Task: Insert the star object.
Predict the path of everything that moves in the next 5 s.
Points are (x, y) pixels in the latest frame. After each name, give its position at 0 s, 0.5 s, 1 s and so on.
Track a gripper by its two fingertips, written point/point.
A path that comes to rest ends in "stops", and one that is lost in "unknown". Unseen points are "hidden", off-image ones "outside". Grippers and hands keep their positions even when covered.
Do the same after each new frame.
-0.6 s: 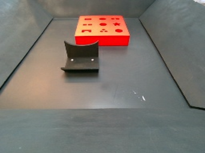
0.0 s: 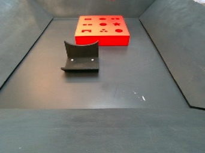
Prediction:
red star peg: hidden hidden (118, 6) (117, 9) (117, 11) (117, 13) (118, 14) (118, 16) (119, 18) (119, 20) (119, 20)
robot gripper: outside outside outside outside outside (115, 4)/(122, 6) (115, 4)/(122, 6) (116, 6)/(122, 8) (116, 9)/(123, 11) (116, 11)/(123, 13) (117, 12)/(123, 14)

